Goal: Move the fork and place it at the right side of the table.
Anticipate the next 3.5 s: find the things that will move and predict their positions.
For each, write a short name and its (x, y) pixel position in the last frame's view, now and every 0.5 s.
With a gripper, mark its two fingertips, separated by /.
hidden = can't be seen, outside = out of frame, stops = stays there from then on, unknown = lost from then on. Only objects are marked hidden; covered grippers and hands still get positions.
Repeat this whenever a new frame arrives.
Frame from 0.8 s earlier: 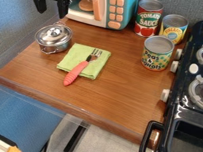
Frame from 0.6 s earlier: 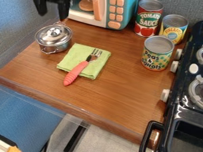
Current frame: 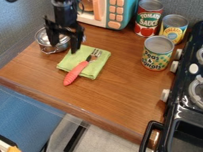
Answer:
fork with red handle: (82, 67) (82, 67) (82, 67) (82, 67) (79, 66) (83, 57) (105, 81) (109, 88)
black robot gripper: (54, 45)/(74, 53) (65, 60)/(84, 69) (60, 69)/(80, 79) (58, 74)/(77, 84) (62, 77)/(72, 82) (64, 69)/(77, 74) (86, 94)/(98, 101) (89, 98)/(104, 105)

